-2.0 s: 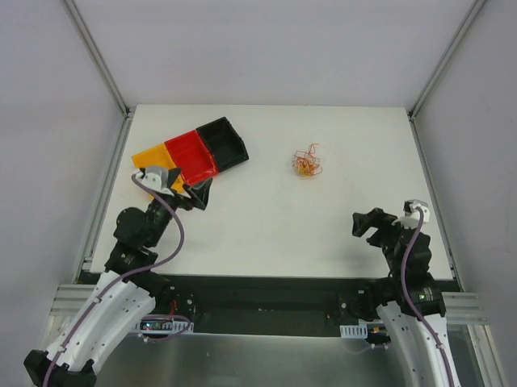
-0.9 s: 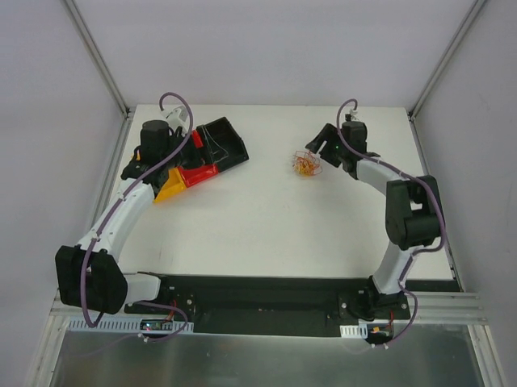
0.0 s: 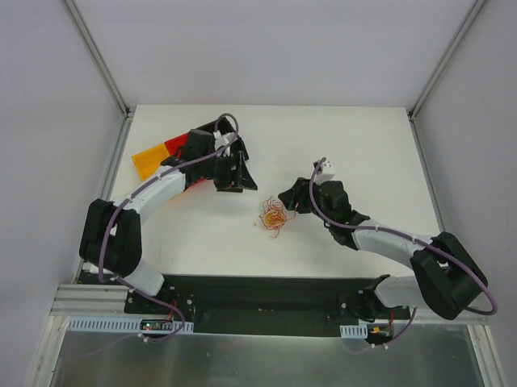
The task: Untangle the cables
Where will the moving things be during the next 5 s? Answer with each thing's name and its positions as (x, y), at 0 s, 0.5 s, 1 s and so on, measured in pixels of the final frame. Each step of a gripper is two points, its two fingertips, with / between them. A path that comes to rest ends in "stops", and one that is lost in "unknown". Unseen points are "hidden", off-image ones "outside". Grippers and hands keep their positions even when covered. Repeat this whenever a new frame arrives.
tangle of red, yellow and white cables: (274, 217) (274, 217) (273, 218) (272, 218) (270, 218) (271, 215) (280, 208) (312, 205) (328, 206) stops
thin red cable: (273, 215) (273, 215) (272, 216) (271, 216) (270, 217) (269, 215) (264, 206) (235, 196) (196, 205) (215, 238) (220, 238)
thin white cable: (274, 216) (274, 216) (273, 217) (272, 217) (270, 217) (271, 215) (280, 208) (311, 205) (325, 207) stops
thin red cable: (274, 216) (274, 216) (273, 217) (272, 217) (271, 217) (272, 215) (282, 207) (313, 205) (329, 206) stops
robot's left gripper: (244, 189)/(257, 187) (258, 201)/(265, 201) (264, 200)/(270, 200) (267, 200)/(271, 199) (269, 201)/(270, 201) (269, 195)/(269, 195) (255, 186)/(256, 187) (192, 177)/(193, 177) (201, 185)/(202, 185) (220, 217)/(222, 217) (206, 236)/(232, 231)
robot's right gripper: (280, 195)/(291, 195) (283, 204)/(292, 205) (276, 204)/(284, 206) (274, 205)/(282, 206) (271, 205)/(279, 206) (269, 202)/(278, 204) (299, 203)/(299, 203) (342, 195)/(342, 195) (349, 197)/(349, 197) (341, 193)/(342, 194) (338, 193)/(339, 194)

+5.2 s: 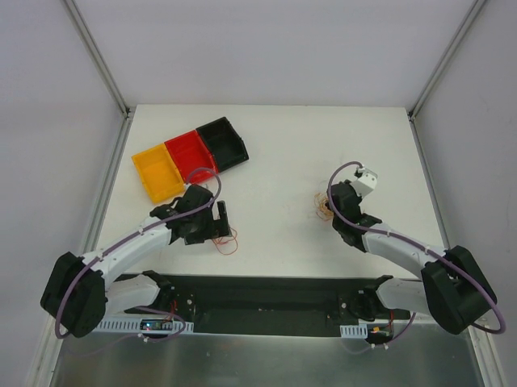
tangle of red, yellow and white cables: (326, 206) (326, 206) (326, 206) (328, 207) (331, 208) (315, 209) (294, 208) (296, 206) (296, 207) (294, 206) (292, 205)
thin red cable: (221, 239) (229, 217) (203, 164) (197, 160) (197, 162) hidden (197, 162) stops
thin white cable: (324, 206) (324, 206) (325, 206) (327, 207) (329, 208) (312, 209) (291, 209) (293, 208) (294, 208) (291, 206) (288, 205)
thin red cable: (326, 206) (326, 206) (327, 206) (329, 207) (333, 208) (319, 210) (299, 208) (301, 206) (300, 207) (298, 206) (296, 205)
robot's left gripper: (204, 240)/(230, 234) (219, 222)/(220, 222) (189, 148)/(190, 148) (177, 159)/(200, 154) (231, 170)/(250, 170) (261, 191)/(275, 193) (263, 196)/(279, 198) (275, 220)/(287, 223) (280, 221)/(282, 222) (281, 214)/(282, 214) (267, 194)/(268, 194)
robot's right gripper: (336, 193)/(337, 193) (337, 193)/(337, 193) (336, 190)/(337, 191) (332, 188)/(336, 190) (329, 195)/(337, 199) (293, 193)/(299, 195) (288, 190)/(296, 191) (300, 192)/(307, 195) (297, 193)/(304, 196) (287, 192)/(296, 196) (296, 194)/(296, 194)

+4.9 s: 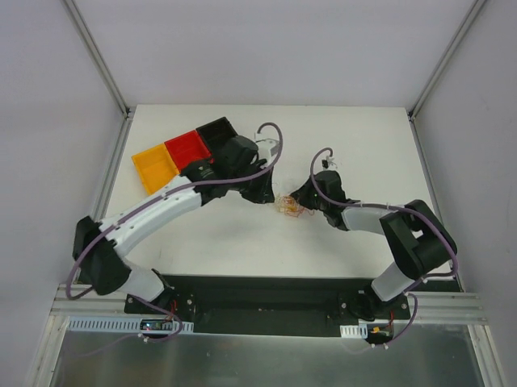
tangle of red, yellow and white cables: (291, 206) (296, 202) (296, 203) (296, 203) (295, 202) (293, 202) (293, 204) (302, 208) (317, 227) (323, 234) (322, 235)
thin white cable: (287, 204) (292, 211) (295, 218) (294, 218) (293, 218) (290, 218) (288, 208) (314, 176) (330, 138) (303, 143) (246, 208)
thin red cable: (295, 206) (299, 202) (300, 202) (300, 201) (299, 200) (297, 200) (298, 202) (305, 204) (318, 219) (324, 226) (323, 227)
robot's left gripper: (274, 199)/(275, 200) (210, 177)/(211, 177) (235, 194)/(251, 199) (274, 218)/(283, 219) (258, 221)/(273, 222) (249, 228)/(263, 230) (248, 231)/(262, 232) (243, 226)/(257, 229) (224, 220)/(240, 224) (208, 222)/(226, 226) (191, 221)/(213, 223)
robot's right gripper: (293, 194)/(293, 194) (304, 195)/(304, 195) (304, 195)/(311, 200) (310, 194)/(317, 198) (293, 212)/(302, 215) (291, 208)/(297, 209) (290, 208)/(290, 208) (314, 153)/(314, 153) (342, 101)/(342, 101) (312, 105)/(312, 105) (246, 193)/(246, 193)

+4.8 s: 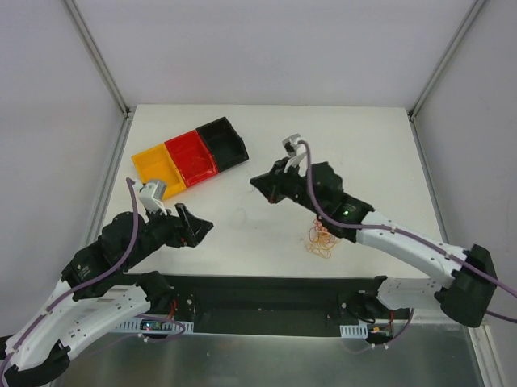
thin white cable: (246, 206) (244, 214) (245, 213) (245, 213) (246, 213) (219, 193) (175, 162) (161, 172) stops
robot's left gripper: (191, 220)/(212, 223) (199, 224)/(225, 224) (218, 225)/(245, 228) (238, 210)/(260, 217) (253, 212)/(258, 214) (230, 193)/(231, 194) (164, 161)/(165, 161) (159, 163)/(159, 162) (155, 170)/(162, 162) (155, 165)/(163, 155) (160, 200)/(172, 185)
robot's right gripper: (252, 179)/(252, 179) (244, 200)/(247, 199) (264, 193)/(277, 191) (293, 183)/(306, 185) (295, 181)/(306, 184) (295, 179)/(305, 183) (294, 181)/(303, 184) stops

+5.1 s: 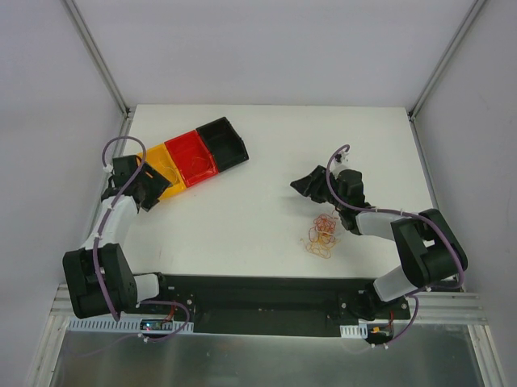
tangle of red, yellow and white cables: (322, 235) (322, 235) (322, 235) (322, 235) (322, 235) (322, 235) (322, 235) (322, 236) (320, 236) (309, 235) (307, 234)
thin red cable: (323, 227) (323, 227) (323, 227) (323, 227) (323, 227) (323, 227) (323, 227) (322, 228) (320, 229) (297, 227) (296, 225)
robot's left gripper: (158, 199)/(170, 185) (162, 208)/(172, 196) (166, 201)/(169, 198) (163, 191)/(164, 190) (158, 165)/(158, 165) (154, 170)/(164, 161) (153, 162)/(167, 151) (186, 159)/(200, 151) (266, 201)/(276, 199) (263, 198)/(272, 198) (268, 208)/(282, 208)
robot's right gripper: (292, 183)/(301, 186) (292, 182)/(301, 185) (292, 182)/(301, 185) (293, 182)/(301, 186) (293, 183)/(301, 186) (293, 184)/(301, 187) (297, 184)/(307, 188) (324, 195)/(335, 203) (319, 216)/(330, 223) (279, 211)/(289, 211) (298, 206)/(309, 209)

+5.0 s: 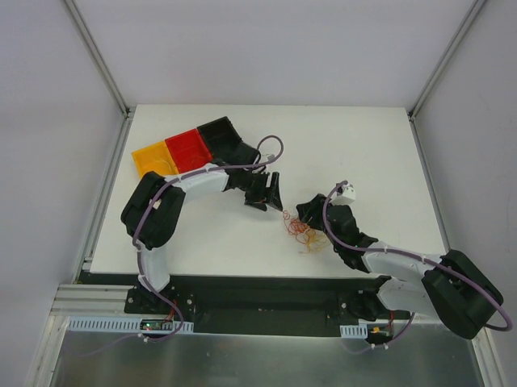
tangle of red, yellow and white cables: (307, 234) (306, 235) (305, 236) (310, 236) (319, 234) (321, 234) stops
thin red cable: (296, 225) (291, 224) (281, 219) (252, 196) (233, 202) (256, 217) (270, 225) (270, 223) (268, 220) (255, 214) (221, 198)
robot's left gripper: (268, 208)/(282, 208) (280, 211)/(282, 211) (273, 192)/(274, 192) (207, 147)/(208, 147) (143, 133)/(144, 134) (200, 188)/(201, 188) (238, 224)/(255, 229) (282, 222)/(298, 231) (293, 232)/(295, 233) (272, 211)/(273, 211) (232, 192)/(233, 192)
robot's right gripper: (298, 206)/(309, 209) (298, 209)/(308, 212) (286, 218)/(293, 221) (295, 214)/(303, 218) (307, 208)/(319, 217) (307, 208)/(319, 217) (305, 208)/(317, 217) (306, 208)/(317, 217) (306, 209)/(317, 217) (311, 208)/(320, 217) (313, 208)/(322, 217)

